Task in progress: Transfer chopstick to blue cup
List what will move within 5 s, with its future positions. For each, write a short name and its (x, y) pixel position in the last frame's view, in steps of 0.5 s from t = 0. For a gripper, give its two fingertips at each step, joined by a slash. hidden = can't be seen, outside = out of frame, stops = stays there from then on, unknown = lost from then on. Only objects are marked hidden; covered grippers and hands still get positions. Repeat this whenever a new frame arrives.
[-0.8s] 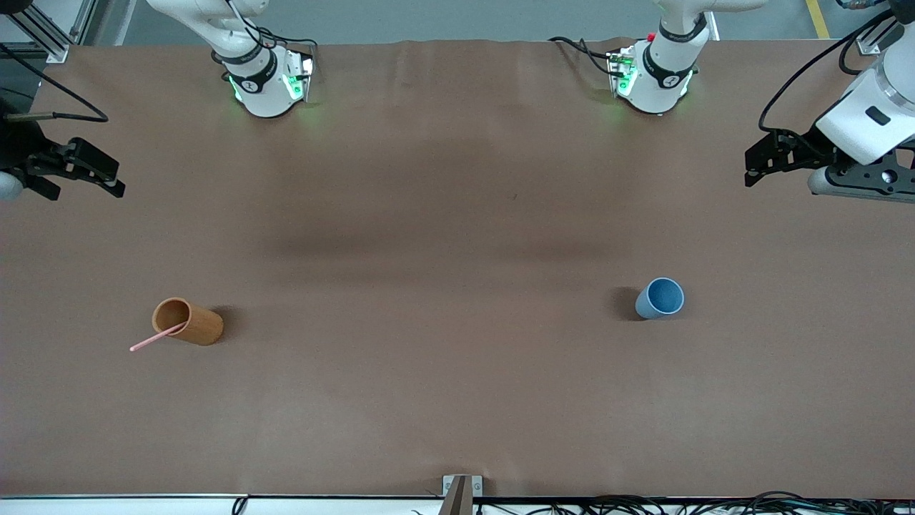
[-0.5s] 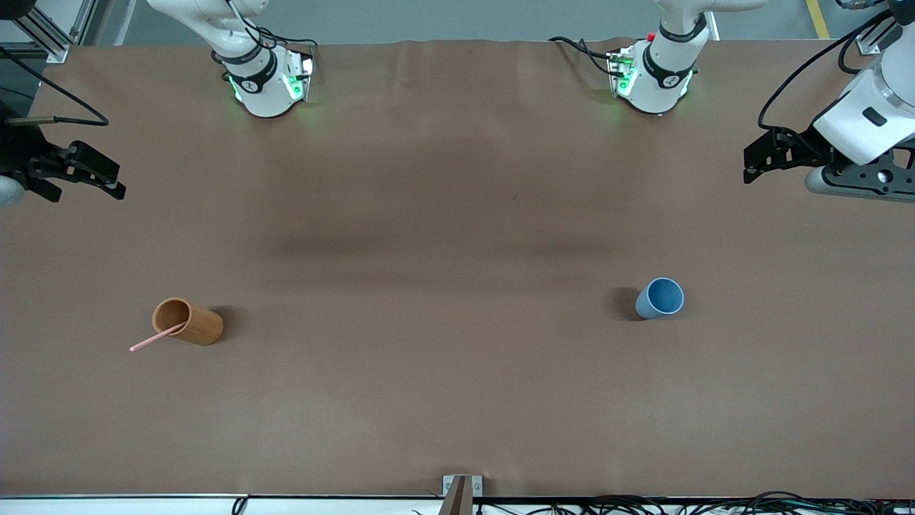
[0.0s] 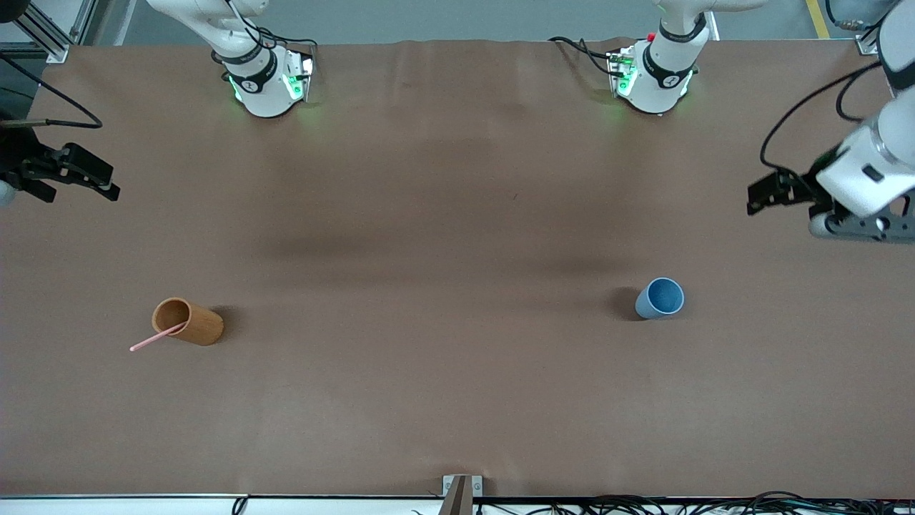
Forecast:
pink chopstick: (169, 332) (169, 332) (169, 332) (169, 332) (166, 332) (164, 333) (164, 328) (177, 298) (246, 281) (357, 275) (467, 269)
blue cup: (659, 299) (659, 299) (659, 299) (657, 299) (598, 293) (539, 288) (488, 284) (474, 290) stops
robot's left gripper: (751, 213)/(807, 217) (699, 280)/(741, 281) (664, 300)/(701, 300) (661, 297)/(676, 298) (662, 308)/(664, 308) (569, 293)/(571, 292) (494, 277)/(496, 276) (478, 280)/(480, 279) (472, 290)/(489, 282) (516, 283)/(559, 269) (657, 268)/(710, 264)
robot's right gripper: (56, 197)/(115, 195) (61, 211)/(120, 210) (77, 288)/(130, 288) (102, 351)/(140, 354) (122, 348)/(144, 351) (133, 345)/(144, 347) (99, 348)/(104, 349) (85, 305)/(91, 305) (215, 283)/(221, 282) (337, 261)/(343, 259) (463, 257)/(468, 256)

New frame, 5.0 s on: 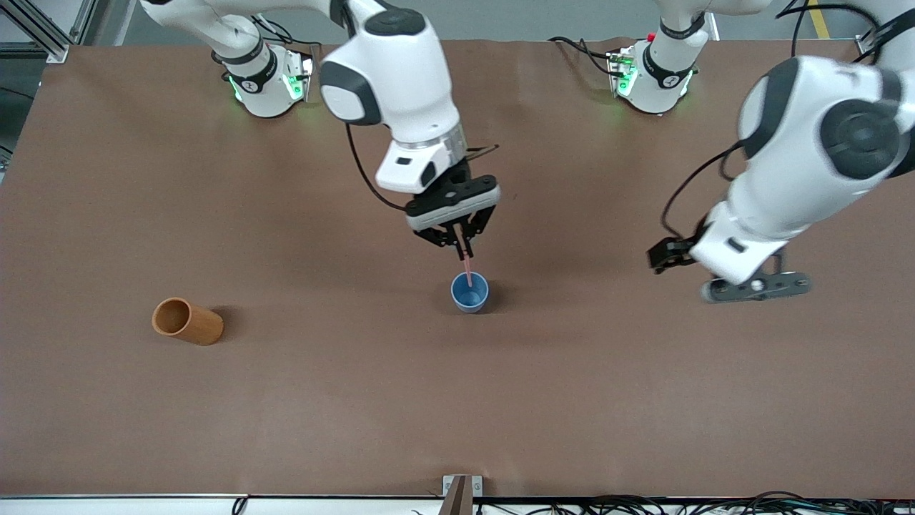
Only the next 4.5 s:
pink chopstick: (467, 269) (471, 275) (479, 281) (484, 294) (485, 302) stops
robot's left gripper: (657, 268)/(710, 264) (735, 217)/(795, 221) (742, 204)/(803, 208) (748, 202)/(809, 206) stops
robot's right gripper: (463, 257)/(468, 256) (474, 261)/(479, 259) (476, 266)/(484, 263) (421, 296)/(467, 282) (301, 282)/(359, 278) (161, 235)/(220, 244) (97, 169)/(157, 178) (62, 192)/(124, 192) (48, 203)/(109, 204) (43, 203)/(104, 204)

